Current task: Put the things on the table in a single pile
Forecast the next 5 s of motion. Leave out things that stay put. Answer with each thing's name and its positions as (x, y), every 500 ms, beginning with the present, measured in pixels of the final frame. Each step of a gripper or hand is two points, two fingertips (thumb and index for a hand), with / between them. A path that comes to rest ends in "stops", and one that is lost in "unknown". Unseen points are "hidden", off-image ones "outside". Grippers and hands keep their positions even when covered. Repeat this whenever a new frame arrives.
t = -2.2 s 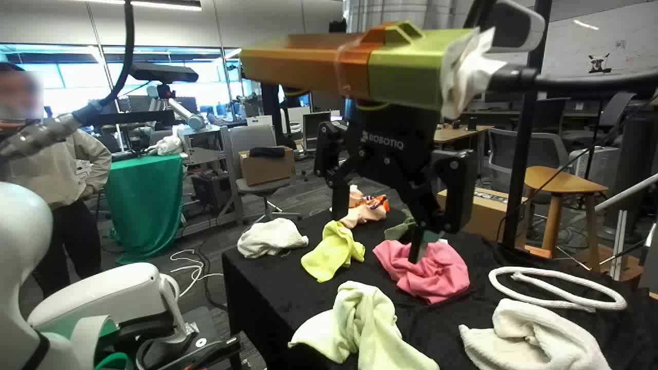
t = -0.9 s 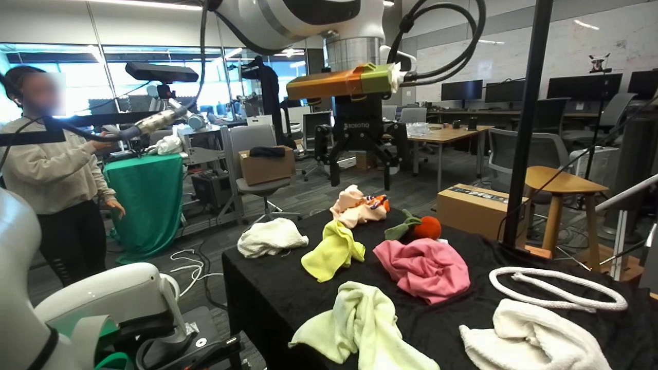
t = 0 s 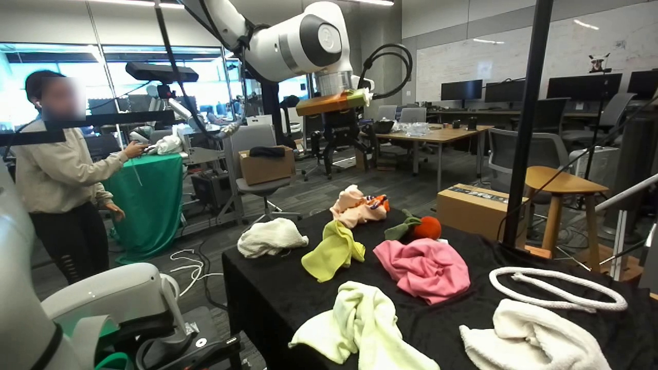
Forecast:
human hand on the left: (137, 143)/(145, 147) (140, 145)/(148, 148) (141, 150)/(148, 152) (146, 154)/(153, 156) (137, 158)/(145, 160) (130, 163)/(138, 164) (131, 165)/(138, 166) (134, 165)/(141, 165) (139, 164)/(147, 164) (147, 167)/(154, 167) (152, 170)/(160, 172)
human hand on the right: (112, 213)/(118, 222) (109, 215)/(114, 224) (107, 216)/(112, 225) (105, 217)/(110, 226) (103, 218)/(108, 227) (102, 218)/(107, 228) (100, 217)/(105, 227) (99, 216)/(104, 226) (99, 214)/(105, 224) stops
gripper: (367, 169)/(331, 173) (365, 171)/(334, 176) (350, 174)/(322, 177) (342, 182)/(316, 185) (344, 185)/(320, 187) (350, 193)/(327, 193) (354, 202)/(330, 201) (357, 199)/(334, 198) (352, 198)/(330, 197) (349, 190)/(327, 190) (361, 199)/(340, 200)

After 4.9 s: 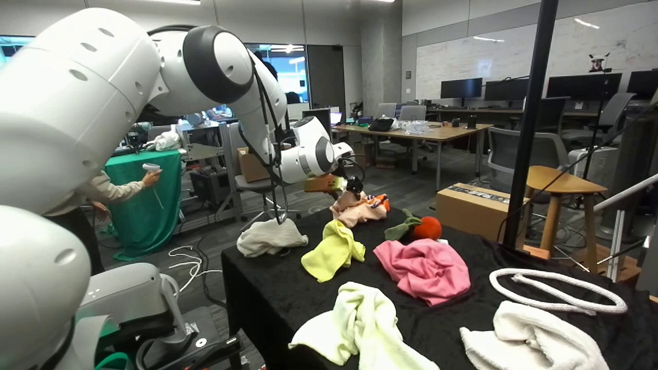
peach printed shirt: (359, 208) (359, 209) (359, 209) (360, 208) (383, 193) (423, 186) (469, 185) (514, 185) (524, 203) (522, 213) (514, 216)
red plush vegetable with green leaves: (416, 227) (416, 227) (416, 227) (416, 227) (416, 227) (426, 230) (443, 235) (459, 240) (466, 241) stops
human hand on the left: (153, 172)/(161, 173) (149, 166)/(157, 169) (144, 159)/(152, 161) (138, 139)/(147, 142) (116, 129)/(125, 131) (106, 125)/(116, 127) (106, 126)/(116, 129) (106, 127)/(116, 130) (117, 138)/(126, 141) (122, 140)/(131, 143) (123, 141)/(132, 144)
human hand on the right: (99, 211)/(106, 219) (101, 211)/(108, 219) (103, 211)/(110, 219) (106, 211)/(113, 220) (109, 212)/(116, 221) (109, 214)/(116, 224) stops
gripper: (358, 197)/(337, 198) (363, 200)/(347, 201) (358, 205)/(353, 206) (360, 196)/(357, 196) (391, 159)/(387, 160) (445, 124)/(440, 126) (510, 88)/(503, 91) (545, 82)/(537, 85) (542, 117)/(534, 119) (524, 128)/(519, 128) (518, 124)/(513, 123)

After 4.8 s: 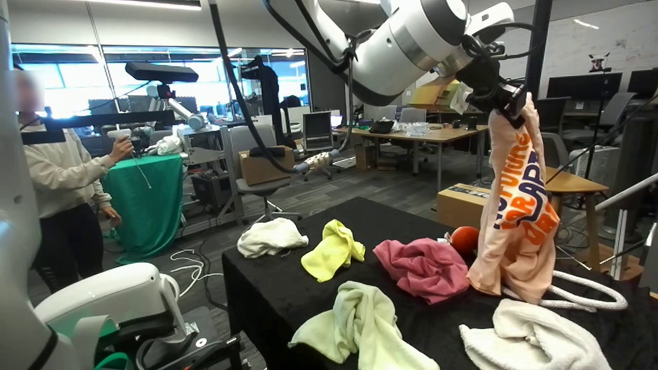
peach printed shirt: (516, 210) (511, 226) (506, 243) (501, 258) stops
human hand on the left: (123, 141)/(133, 144) (122, 140)/(131, 144) (120, 139)/(129, 143) (116, 140)/(126, 144) (88, 157)/(99, 160) (72, 174)/(83, 177) (66, 188)/(76, 192) (62, 198)/(72, 202) outside outside outside
gripper: (520, 124)/(515, 124) (515, 119)/(511, 118) (509, 113)/(504, 112) (514, 116)/(492, 110) (506, 165)/(471, 157) (507, 243)/(465, 226) (531, 290)/(481, 262) (538, 336)/(487, 297) (545, 360)/(492, 317) outside/(516, 333) outside/(536, 337)

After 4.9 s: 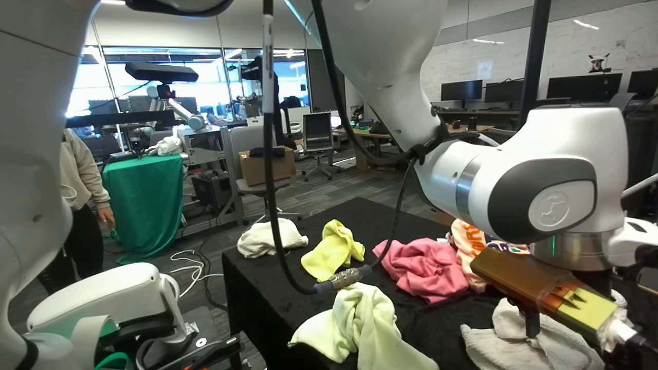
white towel: (535, 340) (535, 340) (535, 340) (536, 340) (536, 339) (542, 326) (537, 283) (498, 219) (465, 204) (461, 237) (461, 257)
human hand on the left: outside outside outside outside outside outside (89, 144)/(99, 146) (104, 138)/(114, 141) (113, 143)/(124, 145) (107, 148)/(120, 152) (93, 153)/(108, 159)
gripper: outside/(535, 338) outside/(530, 331) outside/(530, 336) (579, 361)/(532, 323) (549, 342)/(536, 331) (555, 310)/(551, 308) (543, 231)/(539, 229) (498, 162)/(495, 161) (462, 148)/(460, 148) (467, 165)/(444, 161) (464, 201)/(421, 191)

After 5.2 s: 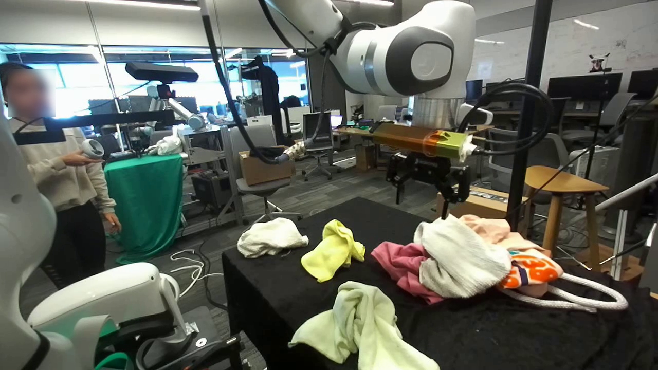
pale green towel: (361, 331) (361, 331) (361, 331) (361, 331) (361, 331) (361, 331) (361, 331) (361, 334) (371, 314) (408, 264) (463, 206)
human hand on the left: (86, 154)/(102, 160) (75, 167)/(88, 174) (57, 170)/(73, 177) (45, 170)/(62, 177) (46, 169)/(62, 175) (47, 174)/(64, 178) (48, 173)/(64, 177) (52, 168)/(69, 173) (65, 154)/(80, 157) (85, 148)/(96, 150) (105, 147)/(115, 150)
human hand on the right: (108, 223)/(115, 234) (111, 220)/(119, 231) (103, 221)/(111, 232) (91, 224)/(99, 235) (91, 223)/(99, 234) (94, 222)/(101, 233) (94, 222)/(101, 233) (96, 223)/(103, 234) (105, 220)/(112, 230) stops
gripper: (444, 218)/(402, 205) (389, 241)/(355, 218) (376, 268)/(347, 241) (363, 308)/(335, 276) (376, 327)/(341, 298) (386, 326)/(351, 300) (382, 328)/(352, 305) (368, 321)/(358, 313) (373, 293)/(370, 291) (410, 233)/(408, 232) (460, 176)/(458, 175)

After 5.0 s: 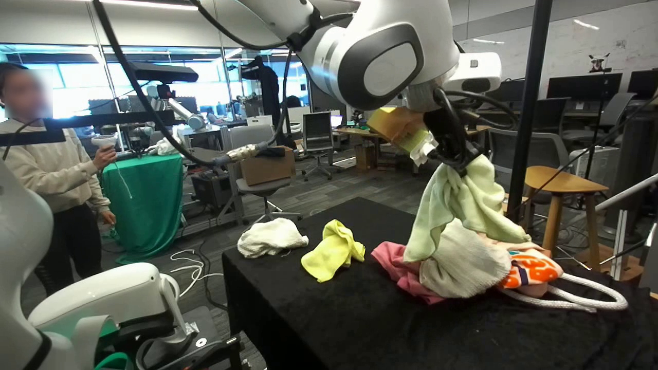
pale green towel: (463, 206) (478, 205) (479, 257) stops
yellow cloth: (332, 252) (332, 252) (332, 252) (332, 252) (332, 252) (332, 252) (332, 252) (332, 252) (333, 252) (341, 252) (349, 252)
human hand on the left: (105, 147)/(115, 150) (113, 149)/(123, 152) (106, 147)/(119, 150) (101, 147)/(115, 153) (105, 153)/(116, 158) (105, 151)/(117, 155) (112, 155)/(122, 159) (116, 163)/(126, 165) stops
gripper: (460, 176)/(458, 175) (481, 170)/(479, 169) (485, 178)/(464, 170) (438, 197)/(405, 187) (381, 208)/(349, 202) (348, 214)/(316, 214) (334, 210)/(303, 214) (326, 220)/(296, 224) (345, 224)/(317, 231) (363, 238)/(336, 248) (363, 242)/(351, 246)

